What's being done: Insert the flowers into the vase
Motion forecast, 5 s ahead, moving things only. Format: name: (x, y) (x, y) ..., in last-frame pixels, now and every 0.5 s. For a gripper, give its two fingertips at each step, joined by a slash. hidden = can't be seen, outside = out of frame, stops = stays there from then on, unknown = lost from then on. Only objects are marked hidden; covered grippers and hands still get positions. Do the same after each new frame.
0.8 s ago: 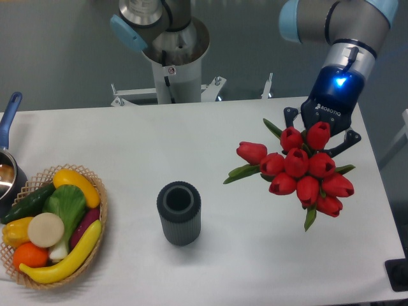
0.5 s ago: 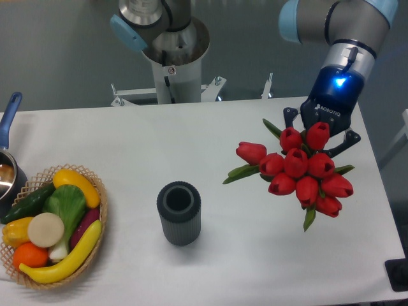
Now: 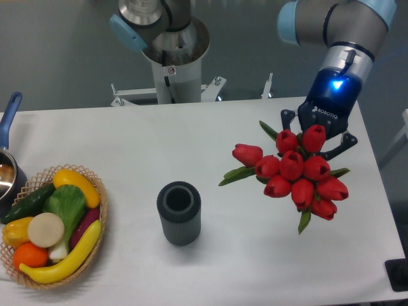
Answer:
red tulip bouquet: (295, 172) (274, 189) (248, 173) (224, 135) (203, 118) (187, 116) (182, 122) (180, 133) (179, 146) (178, 159) (179, 163)
gripper: (299, 177)/(292, 174) (280, 195)/(274, 192) (265, 192)/(258, 189) (231, 163)/(228, 161) (212, 144)/(208, 141) (188, 153)/(184, 149) (187, 154)/(183, 149) (183, 166)/(179, 162) (179, 173)/(174, 167) (182, 186)/(175, 178) (183, 192)/(173, 181)

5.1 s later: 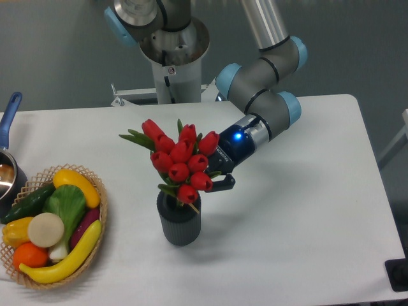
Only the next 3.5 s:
red tulip bouquet: (179, 164) (178, 168) (178, 172) (174, 185) (173, 193) (169, 194) stops
gripper: (183, 192)/(173, 181) (182, 193)/(172, 182) (181, 197)/(171, 186) (186, 203)/(170, 185) (198, 206)/(171, 176) (242, 188)/(209, 165) (358, 151)/(310, 141) (388, 125)/(341, 121)

